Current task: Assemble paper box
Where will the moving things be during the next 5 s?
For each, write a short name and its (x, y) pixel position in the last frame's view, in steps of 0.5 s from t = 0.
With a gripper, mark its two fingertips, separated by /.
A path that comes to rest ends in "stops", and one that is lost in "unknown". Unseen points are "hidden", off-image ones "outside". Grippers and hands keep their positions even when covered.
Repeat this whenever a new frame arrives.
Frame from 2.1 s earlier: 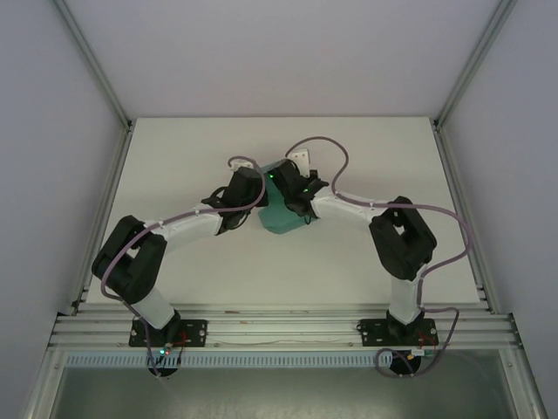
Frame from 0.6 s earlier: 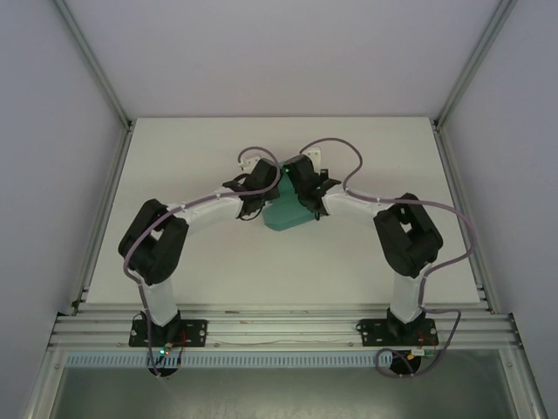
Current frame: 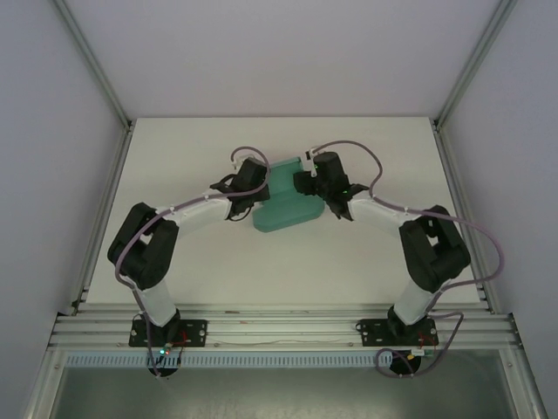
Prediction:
teal paper box: (284, 194) (278, 208) (272, 222) (266, 236) (268, 233) (271, 231) (273, 228) (273, 225) (273, 223) (273, 220) (276, 212)
robot's left gripper: (258, 185)/(260, 184) (263, 186)/(265, 186) (262, 205)/(263, 207) (270, 211)/(271, 213) (274, 205)/(275, 209) (275, 192)/(278, 211) (276, 185)/(280, 205) (274, 197)/(276, 207) (274, 201)/(274, 203) (270, 197)/(270, 199) (268, 195)/(269, 197)
robot's right gripper: (293, 176)/(308, 170) (303, 178)/(332, 168) (333, 202)/(365, 200) (336, 205)/(368, 203) (336, 205)/(368, 203) (333, 205)/(365, 203) (332, 206)/(363, 203) stops

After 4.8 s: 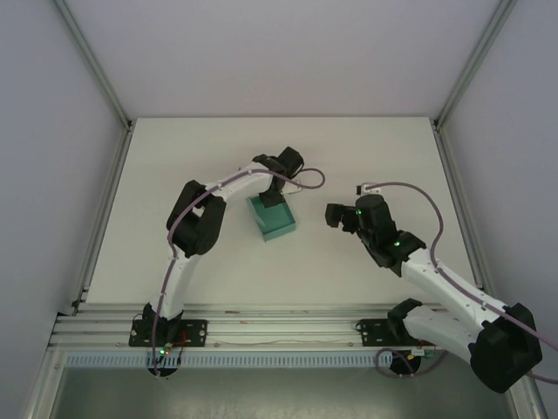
teal paper box: (272, 216) (281, 206) (291, 195) (298, 185) (295, 182) (292, 178) (295, 180) stops
robot's left gripper: (269, 195)/(269, 196) (266, 196)/(267, 198) (267, 165)/(268, 167) (280, 147)/(281, 148) (278, 146)/(279, 147) (272, 144)/(274, 145) (263, 141)/(284, 150) (270, 146)/(285, 154) (275, 154)/(277, 155) (270, 148)/(272, 148) (262, 145)/(285, 156)
robot's right gripper: (328, 209)/(358, 204) (329, 208)/(360, 203) (321, 201)/(351, 198) (305, 175)/(324, 176) (319, 172)/(319, 173) (315, 171)/(316, 171) (316, 173)/(317, 173) (317, 174)/(318, 174) (317, 175)/(318, 175) (315, 171)/(315, 171) (319, 173)/(320, 174)

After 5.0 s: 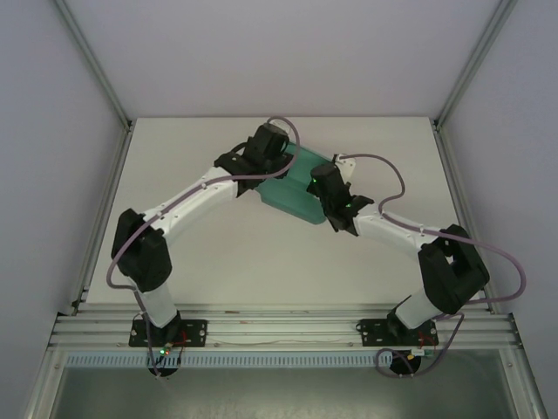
teal paper box: (297, 182) (297, 182) (294, 181) (288, 176) (291, 180) (296, 194) (303, 222) (300, 237) (292, 229) (294, 225) (295, 225)
robot's left gripper: (261, 145)/(285, 156) (271, 149)/(287, 157) (273, 154)/(274, 154) (270, 145)/(271, 145) (257, 142)/(279, 152) (259, 144)/(290, 158) (207, 157)/(240, 159) (196, 175)/(229, 174) (187, 185)/(220, 181) (185, 185)/(217, 180) (223, 187)/(251, 194)
robot's right gripper: (319, 173)/(320, 174) (319, 174)/(319, 174) (316, 173)/(317, 174) (314, 170)/(315, 170) (317, 171)/(318, 171) (316, 178)/(317, 178) (311, 204)/(312, 204) (294, 216)/(294, 216) (277, 214)/(277, 213) (276, 213)/(270, 192) (288, 179)/(308, 149)

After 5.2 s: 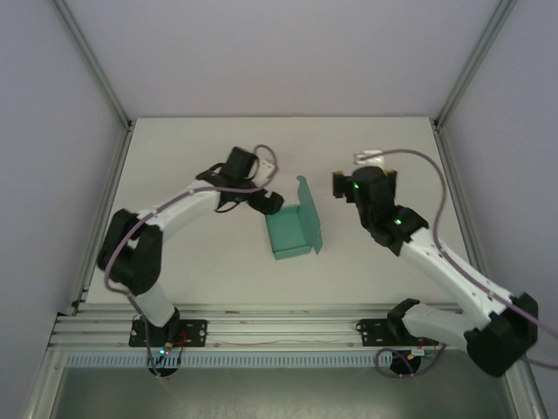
teal paper box: (295, 225) (295, 225) (297, 213) (288, 203) (286, 202) (286, 202) (285, 201) (286, 189) (291, 184) (292, 189) (289, 196)
robot's left gripper: (259, 186)/(280, 202) (280, 203)/(287, 212) (276, 209)/(277, 210) (259, 207)/(264, 208) (239, 181)/(268, 190) (250, 162)/(268, 182) (260, 173)/(264, 180) (264, 167)/(264, 168) (274, 170)/(275, 170) (273, 167)/(274, 167) (271, 187)/(272, 187)
robot's right gripper: (336, 175)/(372, 166) (357, 198)/(391, 202) (357, 197)/(390, 203) (344, 200)/(377, 201) (301, 195)/(324, 174) (307, 192)/(315, 182) (311, 186)/(312, 185) (310, 176)/(310, 176) (313, 169)/(313, 169) (308, 171)/(308, 171) (307, 185)/(307, 185)

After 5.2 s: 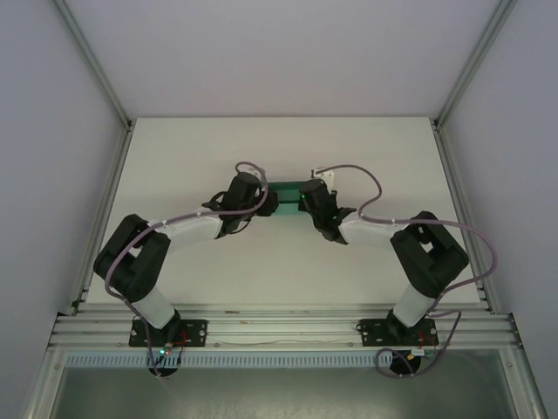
teal paper box: (288, 198) (284, 204) (283, 207) (285, 207) (287, 207) (285, 206) (282, 205) (281, 202) (292, 194) (304, 203) (304, 204)
robot's left gripper: (266, 196)/(277, 197) (244, 181)/(273, 179) (253, 187)/(272, 182) (263, 202)/(275, 198) (266, 206)/(275, 203) (263, 206)/(268, 203) (259, 207)/(263, 204) (257, 204)/(264, 200) (269, 165)/(292, 182) (277, 193)/(284, 227) (280, 193)/(284, 220)
robot's right gripper: (307, 188)/(307, 188) (306, 194)/(307, 194) (300, 200)/(304, 199) (299, 212)/(314, 206) (310, 213)/(339, 207) (301, 194)/(325, 196) (284, 201)/(303, 205) (282, 197)/(289, 200) (302, 185)/(309, 192) (307, 194)/(311, 205) (306, 195)/(310, 207)

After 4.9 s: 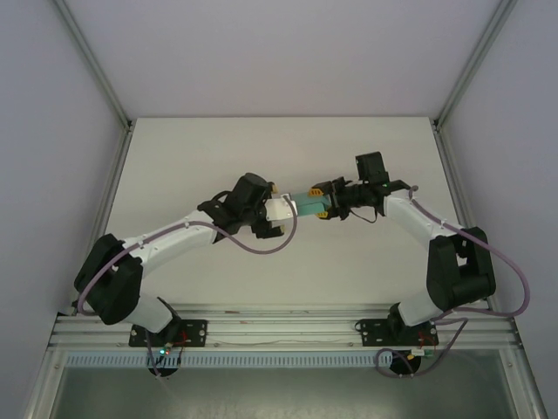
teal paper box: (304, 204) (304, 203) (303, 205) (299, 213) (296, 220) (295, 223) (295, 223) (295, 223) (295, 222) (296, 221) (300, 221)
robot's left gripper: (279, 193)/(283, 223) (282, 200)/(284, 214) (282, 199)/(284, 213) (275, 215)/(274, 228) (278, 218)/(277, 230) (279, 217)/(278, 230) (279, 217)/(279, 229) (279, 216)/(279, 229) (281, 215)/(281, 228) (282, 213)/(282, 227) (282, 210)/(284, 228)
robot's right gripper: (306, 195)/(310, 207) (307, 194)/(311, 208) (311, 180)/(321, 207) (345, 174)/(368, 166) (318, 208)/(333, 196) (312, 207)/(316, 204) (314, 204)/(314, 204) (314, 204)/(314, 204) (317, 205)/(317, 205) (318, 203)/(318, 203) (320, 208)/(320, 208)

